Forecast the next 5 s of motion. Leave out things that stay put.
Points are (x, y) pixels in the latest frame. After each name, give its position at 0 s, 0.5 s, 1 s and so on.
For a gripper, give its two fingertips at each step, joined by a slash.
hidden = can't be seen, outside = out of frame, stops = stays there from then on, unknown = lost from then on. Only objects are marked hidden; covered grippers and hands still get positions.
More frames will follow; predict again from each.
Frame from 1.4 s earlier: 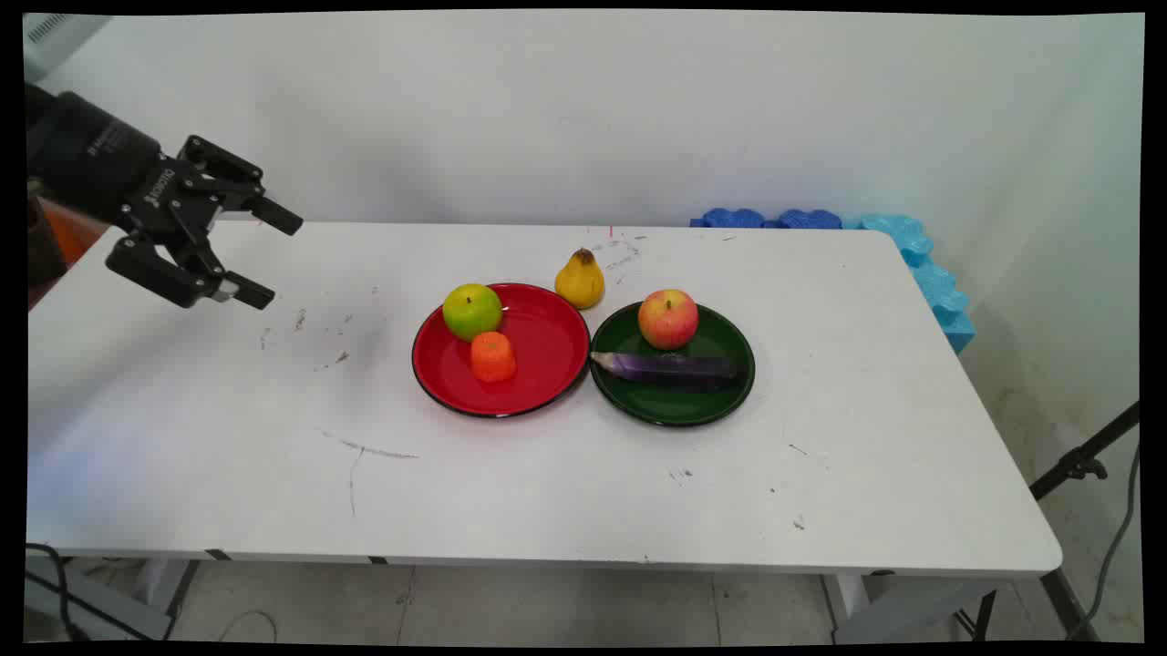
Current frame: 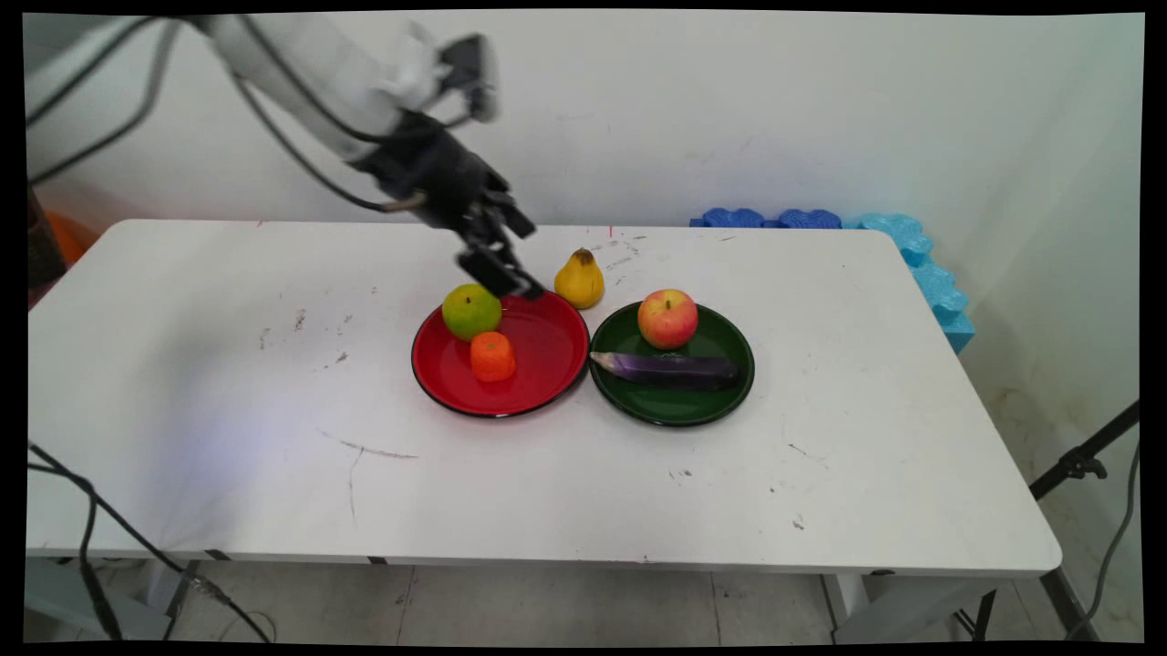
purple eggplant: (669, 370) (669, 370) (669, 370) (669, 370) (670, 370) (671, 370) (675, 351) (661, 347) (610, 377) (566, 418) (555, 462)
black robot gripper: (538, 293)/(531, 230) (593, 328)/(589, 267) (622, 357)/(620, 306) (642, 381)/(640, 333) (649, 384)/(647, 345) (654, 384)/(652, 355) (657, 366)/(656, 337) (642, 364)/(642, 335) (591, 396)/(595, 366) (549, 439)/(554, 408) (539, 485)/(544, 453)

